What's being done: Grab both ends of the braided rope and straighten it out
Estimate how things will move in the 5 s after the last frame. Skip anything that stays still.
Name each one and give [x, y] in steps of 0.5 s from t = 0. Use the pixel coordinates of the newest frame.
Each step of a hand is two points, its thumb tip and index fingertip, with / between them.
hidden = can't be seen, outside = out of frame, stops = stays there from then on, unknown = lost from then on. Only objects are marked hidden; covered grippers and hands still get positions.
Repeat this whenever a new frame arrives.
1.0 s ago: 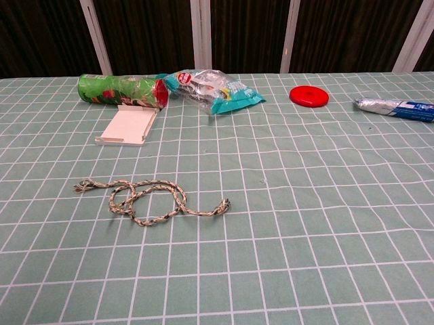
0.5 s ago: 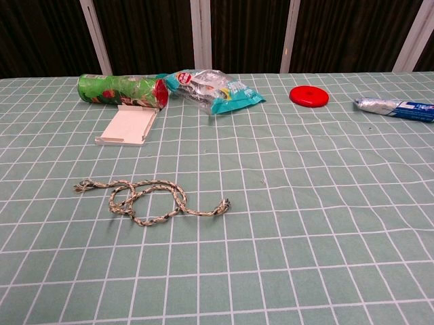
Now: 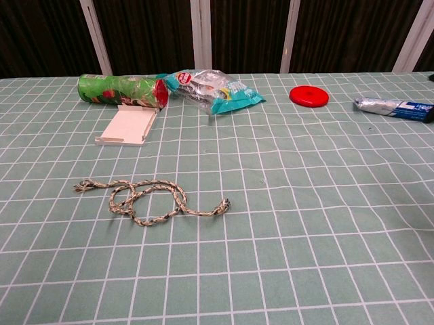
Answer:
braided rope: [149, 200] [149, 200] [149, 200] [149, 200] [149, 200] [149, 201] [149, 201] [150, 201] [150, 201] [156, 199] [163, 197]
right robot hand: [433, 149]/[427, 121] [316, 196]/[307, 172] [257, 221]/[254, 202] [232, 223]/[231, 206] [218, 224]/[219, 210] [213, 221]/[215, 212] [211, 220]/[213, 213] [208, 220]/[211, 213] [205, 215]/[209, 210] [219, 201]/[224, 196] [240, 188]/[245, 183]

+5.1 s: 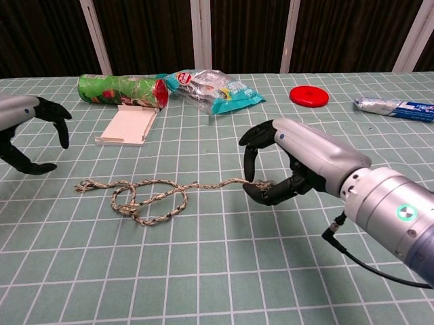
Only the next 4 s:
braided rope: [165, 196] [167, 196] [170, 196] [174, 195] [181, 187] [204, 166] [216, 168] [216, 184] [216, 193]
left robot hand: [55, 166]/[66, 147] [89, 181]/[95, 168] [103, 187]/[106, 178] [107, 185]/[108, 180] [77, 162]/[78, 157] [0, 135]/[0, 129] outside outside outside
right robot hand: [245, 186]/[250, 180] [248, 186]/[253, 181] [251, 187]/[256, 182] [258, 185]/[262, 180] [291, 168]/[295, 163] [379, 133]/[384, 128] outside outside outside

